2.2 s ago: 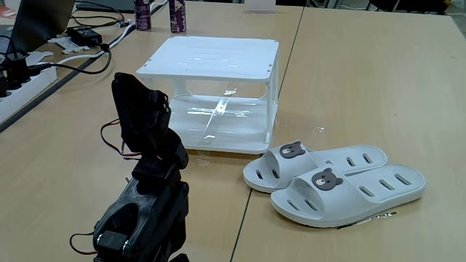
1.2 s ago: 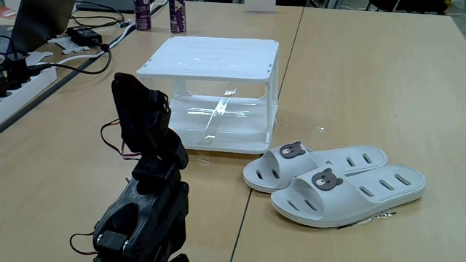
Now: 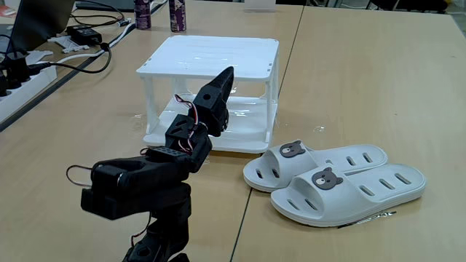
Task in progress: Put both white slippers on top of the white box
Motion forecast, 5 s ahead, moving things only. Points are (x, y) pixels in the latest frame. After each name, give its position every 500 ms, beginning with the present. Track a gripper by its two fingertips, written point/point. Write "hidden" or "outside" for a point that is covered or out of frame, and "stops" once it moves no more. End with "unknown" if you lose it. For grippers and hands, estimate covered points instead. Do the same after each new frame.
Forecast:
white slipper with bear: (313, 167) (313, 167) (313, 167) (313, 167) (318, 165) (323, 164) (328, 154) (329, 107) (316, 66) (253, 49) (190, 32)
gripper: (234, 70)/(234, 70) (234, 144)/(234, 144) (245, 145)/(243, 153) (277, 138)/(271, 154) (302, 137)/(296, 153) (317, 137)/(312, 152) (325, 136)/(325, 137) (334, 99)/(333, 100) (296, 15)/(296, 16) outside outside

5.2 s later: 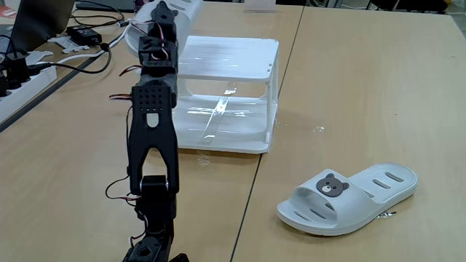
white slipper with bear: (165, 25) (168, 36) (172, 47) (172, 49) (171, 48) (167, 48) stops
gripper: (163, 1)/(162, 2) (168, 13)/(168, 13) (171, 13)/(170, 21) (170, 18)/(168, 32) (169, 24)/(167, 39) (169, 18)/(168, 29) (162, 18)/(161, 27) (167, 21)/(165, 36) (170, 30)/(167, 46) (168, 22)/(165, 39) outside/(159, 11)

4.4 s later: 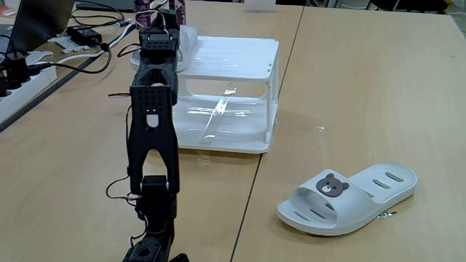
white slipper with bear: (347, 199) (347, 199) (347, 199) (347, 199) (347, 199) (347, 199) (347, 199) (348, 199) (352, 194) (351, 137) (339, 41)
gripper: (168, 20)/(166, 36) (164, 17)/(161, 35) outside (256, 142)/(256, 142) (286, 176)/(286, 176) (296, 183)/(291, 192) (315, 179)/(307, 193) (339, 173)/(330, 190) (355, 172)/(355, 173) (357, 106)/(357, 106) (328, 5)/(328, 6)

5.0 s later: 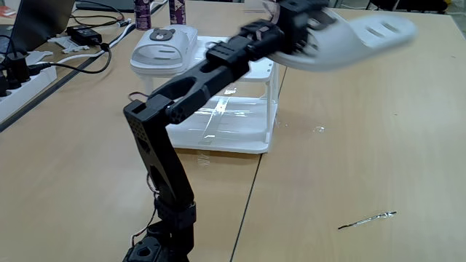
white slipper with bear: (339, 41) (243, 17) (238, 39) (226, 32) (228, 41) (229, 50) stops
gripper: (328, 5)/(328, 6) outside (231, 10)/(231, 10) (219, 2)/(219, 2) (220, 16)/(219, 23) (231, 31)/(228, 46) (233, 21)/(229, 37) (229, 26)/(225, 42) (218, 10)/(217, 13) (205, 2)/(205, 2) (155, 35)/(155, 35)

